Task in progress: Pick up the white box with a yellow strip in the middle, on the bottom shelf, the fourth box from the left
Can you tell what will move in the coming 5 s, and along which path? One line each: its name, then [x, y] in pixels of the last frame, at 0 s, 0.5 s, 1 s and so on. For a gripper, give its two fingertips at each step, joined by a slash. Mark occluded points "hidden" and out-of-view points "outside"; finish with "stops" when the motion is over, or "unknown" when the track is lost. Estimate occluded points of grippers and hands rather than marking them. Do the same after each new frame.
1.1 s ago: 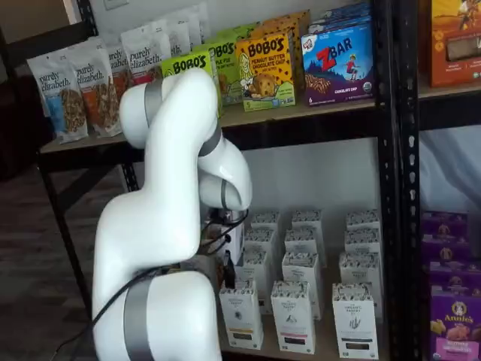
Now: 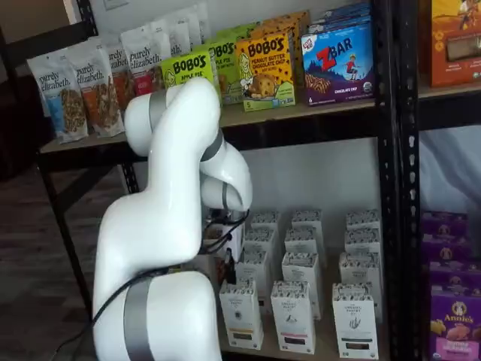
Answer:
gripper: [231, 275]/[238, 255] [233, 277]/[240, 257] [236, 282]/[243, 261] [240, 286]/[246, 267] [241, 292]/[247, 273] [241, 298]/[247, 278] [241, 299]/[247, 280] [241, 299]/[247, 281] stops

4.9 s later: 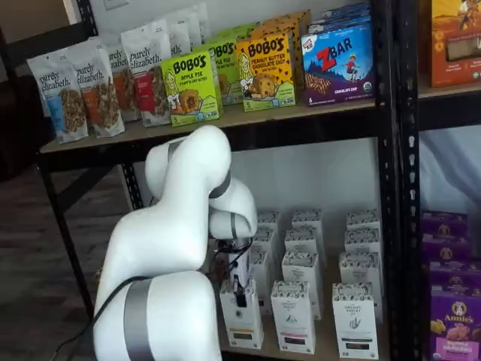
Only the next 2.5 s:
white box with yellow strip: [241, 314] [240, 315] [238, 320] [234, 326] [232, 328] [229, 330]
gripper: [242, 296]/[245, 284] [240, 296]/[244, 286] [236, 300]/[240, 289] [233, 306]/[237, 295] [230, 312]/[234, 300] [226, 309]/[230, 296]

